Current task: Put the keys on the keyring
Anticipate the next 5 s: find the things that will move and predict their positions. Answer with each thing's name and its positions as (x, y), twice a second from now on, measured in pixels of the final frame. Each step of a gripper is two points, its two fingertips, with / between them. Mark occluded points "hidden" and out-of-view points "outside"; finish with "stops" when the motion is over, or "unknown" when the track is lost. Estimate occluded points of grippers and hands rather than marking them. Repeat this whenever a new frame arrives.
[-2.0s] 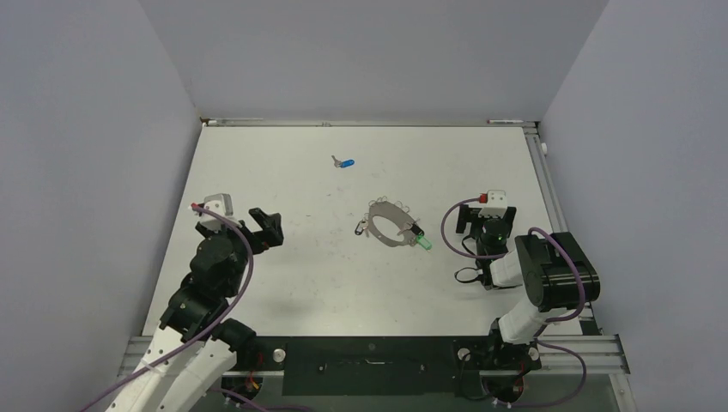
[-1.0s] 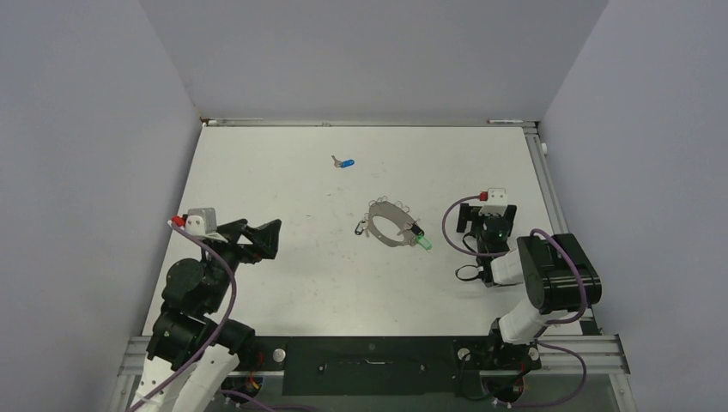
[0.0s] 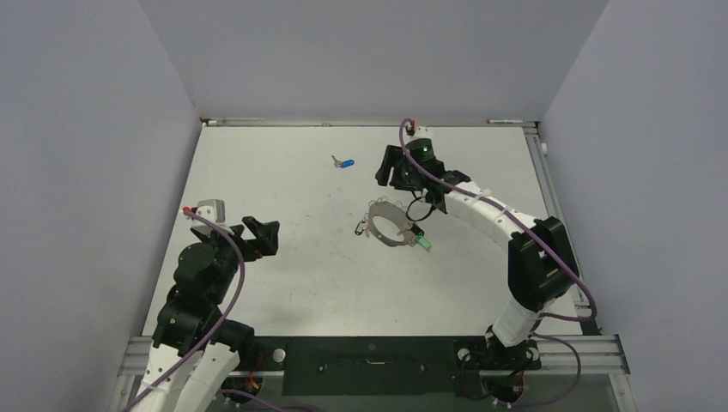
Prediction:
robot's right gripper: (377, 176)/(394, 178) (364, 198)/(379, 200) (372, 198)/(379, 199) (376, 199)/(383, 200) (376, 200)/(380, 201) (374, 197)/(376, 198) (374, 196)/(375, 196) stops

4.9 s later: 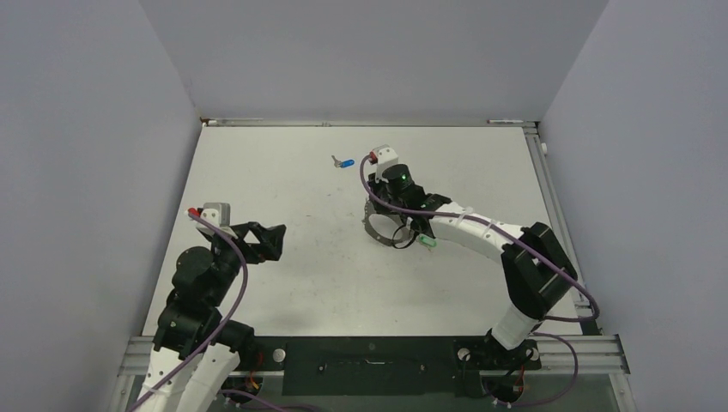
large metal keyring plate with tagged keys: (387, 224) (352, 232) (376, 268) (352, 275) (355, 259) (371, 268) (367, 269) (368, 265) (372, 269) (373, 271) (370, 264)
robot's left gripper: (251, 224)/(283, 225) (274, 224)/(298, 235) (302, 233)/(315, 250) (304, 226)/(316, 236) (324, 228)/(331, 237) (356, 248)/(360, 265) (366, 249)/(371, 267) (360, 238)/(368, 258) (366, 232)/(373, 250) (373, 240)/(377, 252) (371, 240)/(374, 251)
robot's right gripper: (370, 197)/(370, 197) (367, 217)/(367, 217) (362, 243)/(362, 243) (359, 246)/(359, 246) (364, 241)/(365, 241) (366, 238)/(366, 238) (371, 239)/(371, 238) (375, 238)/(375, 238) stops

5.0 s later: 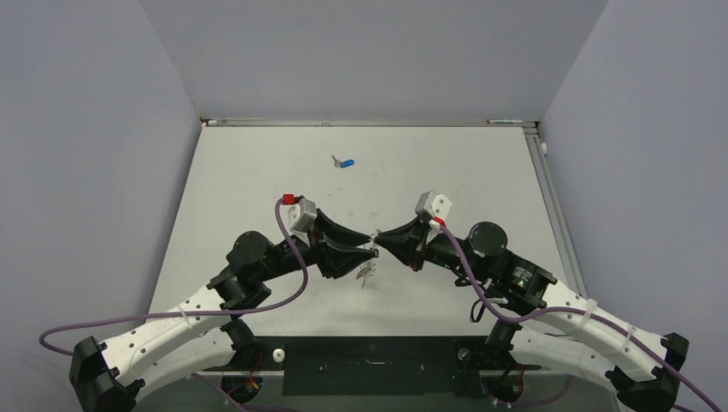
large metal keyring plate with tagged keys: (370, 263) (372, 263) (367, 264) (368, 274) (370, 286) (360, 291) (354, 293) (352, 296) (347, 297) (349, 291) (345, 290)
robot's left gripper: (371, 240)/(374, 251) (368, 242)/(370, 252) (357, 240)/(363, 257) (332, 236)/(342, 256) (330, 251)/(339, 280) (337, 269)/(339, 289) (340, 277)/(341, 287) (344, 274)/(345, 281) (346, 275)/(347, 281) stops
robot's right gripper: (376, 237)/(377, 237) (377, 234)/(378, 233) (376, 236)/(376, 236) (367, 251)/(368, 251) (368, 266)/(368, 266) (352, 284)/(352, 284) (352, 279)/(352, 279) (351, 283)/(351, 282) (348, 283)/(348, 282) (347, 279)/(347, 279) (344, 278)/(344, 275)

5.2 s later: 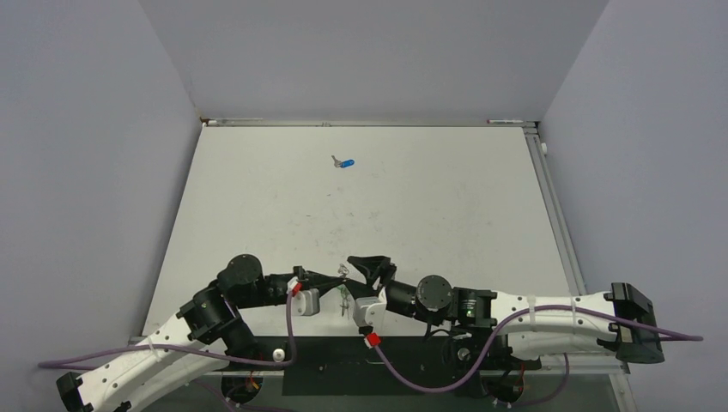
robot's right gripper: (344, 279)/(347, 262) (349, 277)/(352, 264) (349, 284)/(351, 272) (349, 278)/(350, 270) (347, 281)/(348, 273) (346, 282)/(347, 275) (346, 281)/(346, 276) (345, 283)/(345, 278) (344, 281)/(344, 278) (340, 278)/(341, 270) (337, 276)/(338, 269)

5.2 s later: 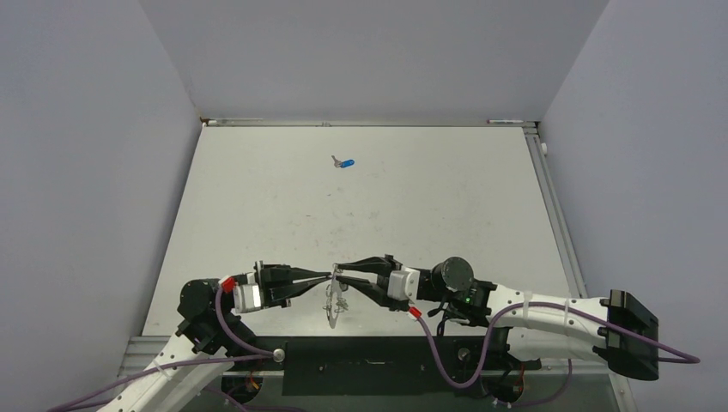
large metal keyring plate with tagged keys: (334, 297) (334, 297) (334, 296) (329, 294) (322, 293) (323, 282) (331, 273) (344, 268) (364, 252) (398, 244) (405, 238)
robot's left gripper: (330, 275)/(330, 275) (330, 275)/(330, 275) (331, 276)/(331, 276) (331, 275)/(331, 275) (329, 273)/(329, 273) (326, 268)/(327, 269) (321, 254)/(329, 282) (313, 239)/(325, 267) (301, 220)/(317, 240) (304, 178)/(327, 185) (296, 182)/(328, 188)
robot's right gripper: (336, 275)/(337, 268) (336, 279)/(337, 272) (334, 279)/(335, 272) (333, 277)/(333, 274) (330, 276)/(330, 273) (326, 268)/(326, 268) (328, 251)/(329, 250) (344, 242)/(344, 242) (371, 234)/(371, 233) (406, 221)/(406, 221) (420, 220)/(420, 220)

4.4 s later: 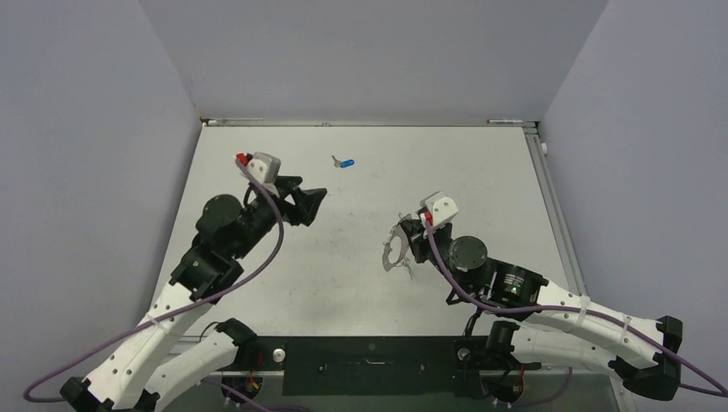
large metal keyring plate with tagged keys: (397, 245) (405, 239) (408, 232) (411, 247) (408, 249) (402, 246) (400, 255) (403, 255) (397, 253) (394, 257) (394, 259)
key with blue tag: (344, 163) (344, 163) (344, 163) (344, 163) (344, 163) (344, 163) (344, 163) (344, 163) (329, 191) hidden hidden
robot's left gripper: (304, 179)/(324, 188) (296, 189)/(327, 197) (301, 174)/(330, 174) (324, 142)/(341, 141) (333, 142)/(347, 142) (338, 158)/(349, 158) (341, 160)/(347, 160) (343, 159)/(343, 159) (328, 186)/(328, 186) (338, 235)/(338, 235) (319, 246)/(331, 248)
robot's right gripper: (404, 222)/(404, 221) (420, 220)/(420, 220) (422, 221)/(422, 221) (420, 225)/(420, 225) (419, 230)/(420, 230) (415, 234)/(416, 234) (413, 237)/(413, 237) (412, 238)/(412, 238) (409, 239)/(409, 238) (404, 242)/(404, 242) (403, 243)/(403, 243)

